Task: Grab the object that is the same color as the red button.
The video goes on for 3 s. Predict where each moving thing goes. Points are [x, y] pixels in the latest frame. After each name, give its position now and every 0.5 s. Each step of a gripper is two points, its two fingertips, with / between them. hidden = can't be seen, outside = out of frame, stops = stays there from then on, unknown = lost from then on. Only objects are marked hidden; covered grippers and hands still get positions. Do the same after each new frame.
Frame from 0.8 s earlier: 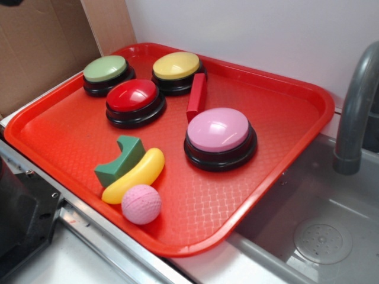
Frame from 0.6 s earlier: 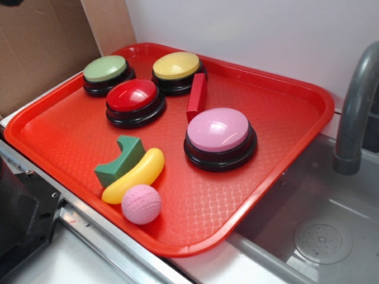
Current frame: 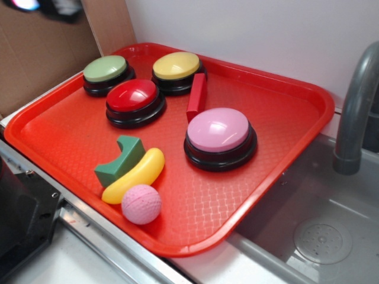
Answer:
red rectangular block: [197, 97] [197, 97] [197, 97] [198, 97] [196, 92] [190, 83] [185, 73]
robot's right gripper: [43, 21]/[78, 29] [144, 60]/[193, 59] [182, 97]/[230, 88] [190, 118]/[234, 106] [200, 122]/[239, 111] [211, 115]/[235, 113] [193, 92]/[213, 96]

